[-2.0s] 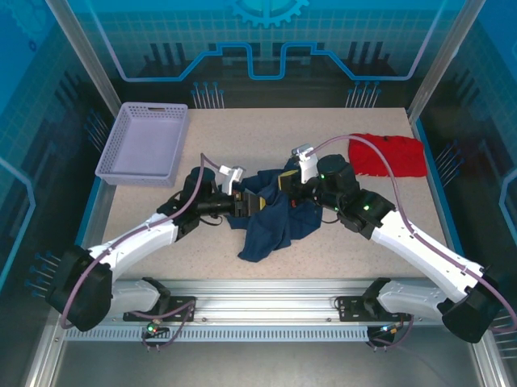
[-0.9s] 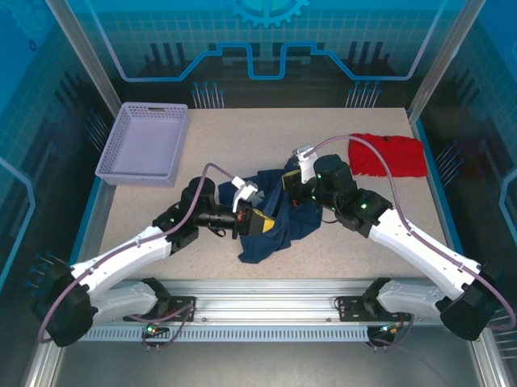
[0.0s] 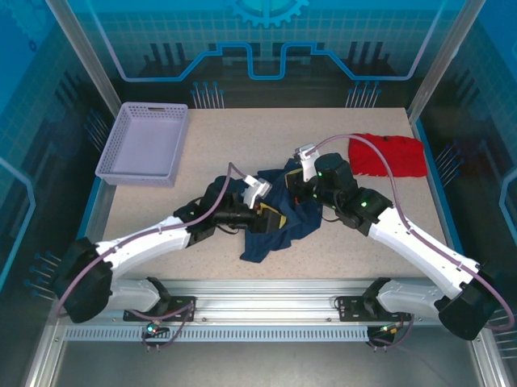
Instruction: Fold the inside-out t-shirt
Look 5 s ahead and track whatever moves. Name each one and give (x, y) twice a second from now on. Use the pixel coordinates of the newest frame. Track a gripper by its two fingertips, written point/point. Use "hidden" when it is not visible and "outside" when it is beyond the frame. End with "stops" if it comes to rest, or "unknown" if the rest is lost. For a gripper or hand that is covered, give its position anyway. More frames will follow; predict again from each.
robot's left gripper: (277, 214)/(285, 220) (276, 199)/(276, 199) (229, 209)/(235, 209) (230, 213)/(242, 214) (240, 214)/(251, 213) (241, 209)/(254, 218) (244, 203)/(253, 210) (248, 202)/(248, 202) (246, 204)/(246, 204) (245, 214)/(245, 214) (248, 213)/(248, 213)
robot's right gripper: (289, 175)/(289, 175) (288, 177)/(288, 176) (253, 187)/(253, 187) (270, 176)/(270, 176) (274, 179)/(274, 179) (275, 177)/(275, 177) (274, 178)/(274, 178) (274, 178)/(275, 178) (272, 167)/(273, 167) (275, 162)/(275, 162) (271, 161)/(276, 159)

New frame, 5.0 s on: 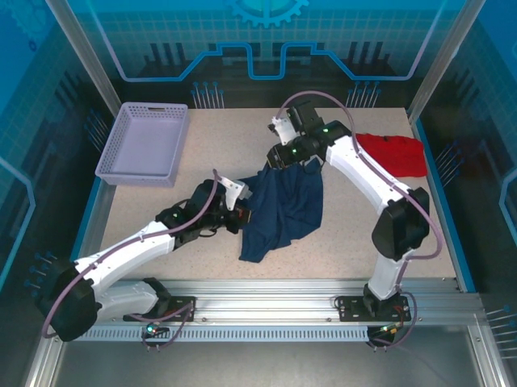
navy blue t-shirt: (275, 205) (275, 206) (273, 206) (265, 202) stops
robot's left gripper: (248, 213)/(249, 213) (229, 204)/(229, 204) (218, 195)/(218, 195) (202, 186)/(203, 186) (172, 170)/(172, 169) (185, 180)/(186, 180) (188, 181)/(188, 181) (184, 163)/(184, 163) (185, 171)/(185, 171) (184, 177)/(184, 177) (184, 177)/(184, 177)
robot's right gripper: (271, 161)/(276, 159) (281, 157)/(292, 157) (291, 179)/(306, 178) (316, 176)/(317, 177) (361, 190)/(363, 191) (305, 188)/(319, 185) (291, 190)/(297, 186) (354, 170)/(355, 170) (346, 209)/(347, 209) (328, 173)/(337, 175) (321, 201)/(336, 198)

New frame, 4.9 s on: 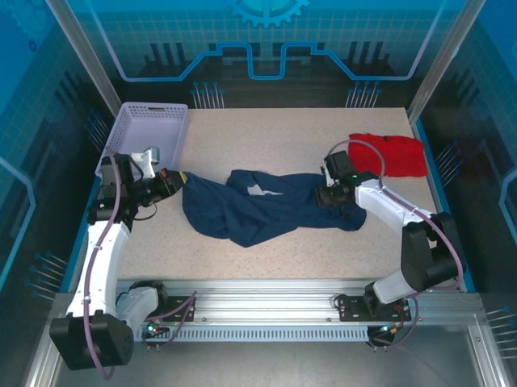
navy blue t-shirt: (264, 206) (264, 206) (264, 206) (266, 196) (269, 160) (250, 168) (265, 164) (242, 106) (255, 150) (256, 188) (246, 204)
robot's left gripper: (184, 178)/(184, 178) (184, 177)/(184, 177) (184, 178)/(184, 177) (182, 177)/(182, 176) (140, 117)/(140, 117) (78, 86)/(78, 86) (125, 66)/(125, 65) (80, 60)/(80, 60) (57, 62)/(58, 62) (174, 70)/(180, 69) (196, 114)/(211, 107)
robot's right gripper: (321, 199)/(337, 196) (328, 199)/(337, 194) (333, 196)/(339, 193) (340, 177)/(341, 177) (401, 119)/(401, 119) (442, 121)/(442, 121) (394, 100)/(395, 100) (427, 98)/(428, 98) (452, 105)/(453, 105) (361, 94)/(365, 95) (337, 133)/(347, 134)

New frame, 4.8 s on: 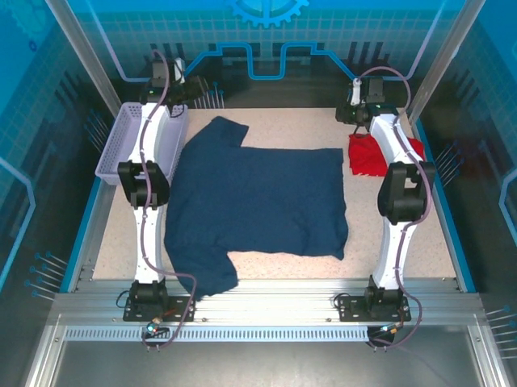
navy blue t-shirt: (246, 204) (246, 204) (249, 199) (254, 192) (256, 189) stops
robot's left gripper: (189, 92)/(203, 86) (219, 156)/(233, 149) (219, 191)/(234, 184) (225, 177)/(240, 171) (228, 168)/(242, 161) (249, 194)/(263, 188) stops
robot's right gripper: (339, 113)/(349, 114) (328, 182)/(339, 184) (322, 178)/(332, 180) (321, 154)/(328, 155) (344, 181)/(356, 182) (348, 210)/(357, 211) (363, 208)/(364, 208) (357, 202)/(366, 201) (345, 214)/(357, 216) (356, 209)/(360, 211) (373, 205)/(378, 206)

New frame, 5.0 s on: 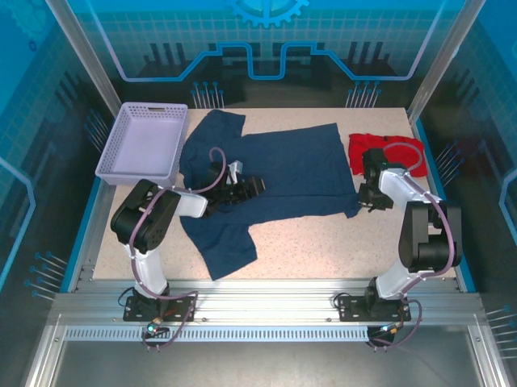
robot's left gripper: (250, 193)/(262, 188) (250, 193)/(262, 187) (250, 193)/(262, 187) (250, 193)/(262, 187) (250, 193)/(262, 187) (259, 198)/(272, 197) (319, 206)/(328, 221) (329, 209)/(334, 218) (329, 213)/(330, 214) (323, 203)/(323, 203) (320, 208)/(321, 209)
robot's right gripper: (373, 205)/(377, 206) (350, 204)/(357, 207) (351, 211)/(357, 214) (360, 211)/(361, 211) (352, 215)/(358, 217) (356, 204)/(356, 204) (358, 205)/(365, 208) (354, 213)/(362, 218) (352, 213)/(353, 214) (359, 193)/(363, 194) (343, 211)/(354, 215)

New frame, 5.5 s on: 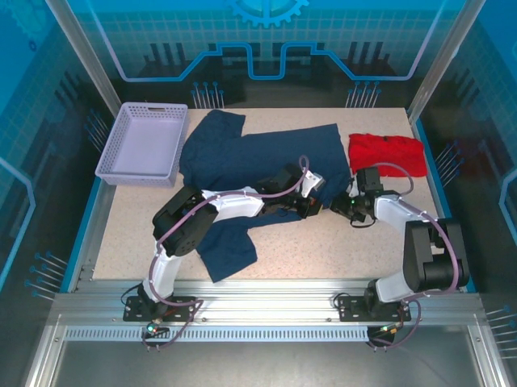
navy blue t-shirt: (254, 185) (254, 185) (254, 185) (253, 185) (253, 185) (255, 186) (257, 189) (259, 192) stops
robot's left gripper: (320, 208)/(321, 208) (318, 210)/(318, 210) (318, 210)/(318, 210) (318, 209)/(318, 209) (322, 206)/(322, 206) (333, 224)/(334, 225) (315, 218)/(326, 226) (245, 210)/(259, 212) (220, 213)/(235, 211) (219, 232)/(235, 229) (214, 242)/(229, 237)
robot's right gripper: (333, 207)/(340, 210) (354, 195)/(360, 197) (332, 208)/(341, 212) (351, 195)/(351, 195) (353, 180)/(353, 180) (368, 210)/(368, 210) (360, 204)/(372, 208) (344, 185)/(354, 188) (359, 189)/(366, 191) (351, 219)/(360, 223) (352, 219)/(359, 225)

